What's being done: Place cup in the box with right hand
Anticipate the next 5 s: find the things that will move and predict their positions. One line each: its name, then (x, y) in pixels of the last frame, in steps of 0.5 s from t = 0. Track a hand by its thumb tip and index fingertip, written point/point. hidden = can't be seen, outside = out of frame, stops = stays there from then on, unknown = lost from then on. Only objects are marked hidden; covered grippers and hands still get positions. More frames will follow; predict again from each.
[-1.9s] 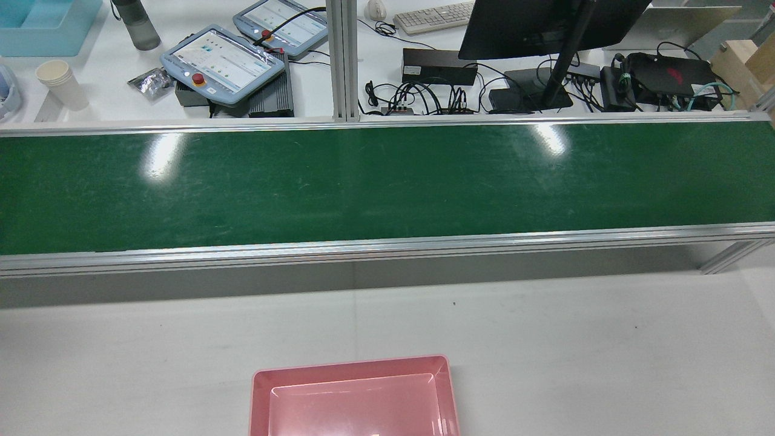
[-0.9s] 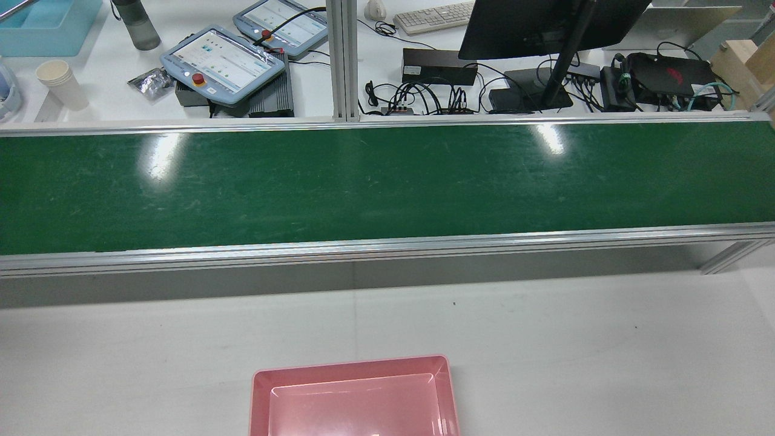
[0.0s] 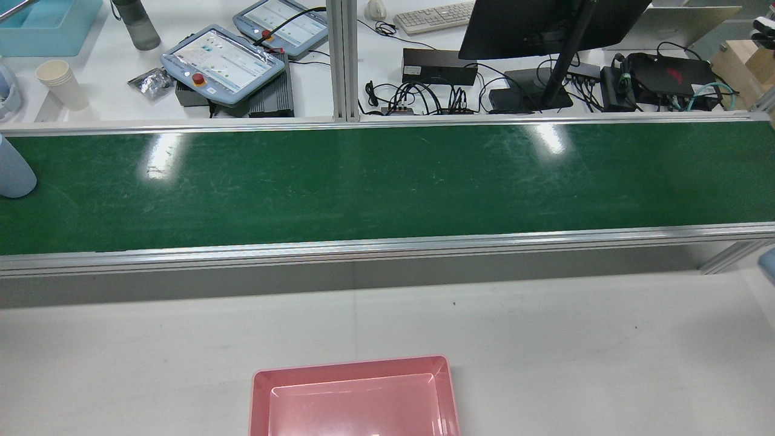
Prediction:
light blue plastic cup: (2, 163) (34, 161) (72, 160) (112, 159) (151, 158) (191, 156) (230, 155) (268, 154) (310, 153) (352, 151) (389, 150)
right robot hand: outside (596, 101)/(596, 50) (549, 120)/(559, 63) (510, 124)/(524, 70) (529, 120)/(524, 85) (536, 134)/(535, 91) (519, 149)/(538, 92) (513, 157)/(535, 95) (515, 156)/(534, 96) (502, 159)/(522, 99) (494, 161)/(513, 100)

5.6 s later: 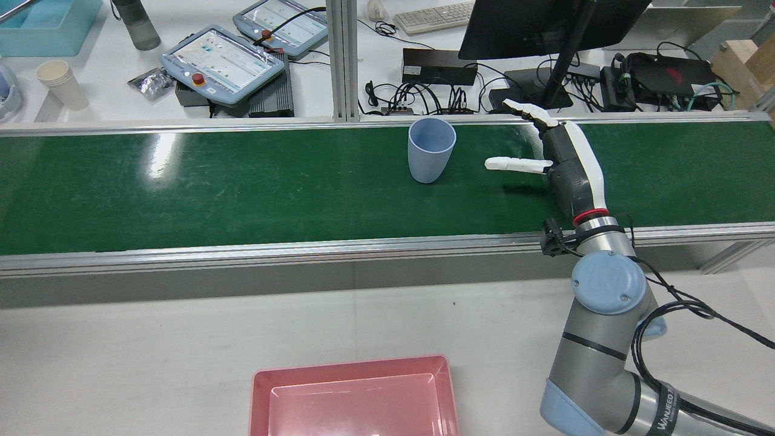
light blue plastic cup: (431, 149) (469, 148) (504, 146) (528, 146) (538, 146) (531, 144) (470, 206) (387, 328) (360, 374) (346, 415) (307, 417)
right robot hand: (486, 163)/(504, 102) (487, 167)/(504, 106) (486, 168)/(503, 108) (491, 158)/(508, 110) (504, 152)/(512, 118) (496, 154)/(496, 112) (434, 228)/(426, 174) (355, 365)/(341, 302) (330, 409)/(316, 326) (369, 410)/(323, 306) (444, 318)/(377, 217)

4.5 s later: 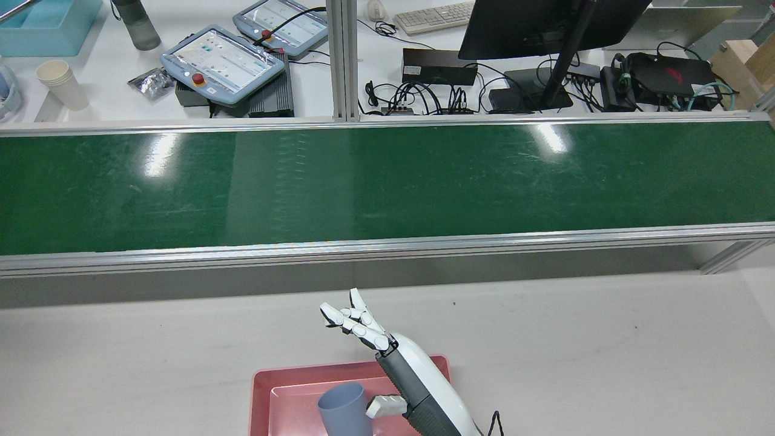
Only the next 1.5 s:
light blue plastic cup: (346, 415) (307, 417) (290, 414) (286, 413)
right robot hand: (368, 412)/(322, 308) (443, 320)/(376, 218) (566, 225)/(504, 134) (691, 134)/(632, 81)

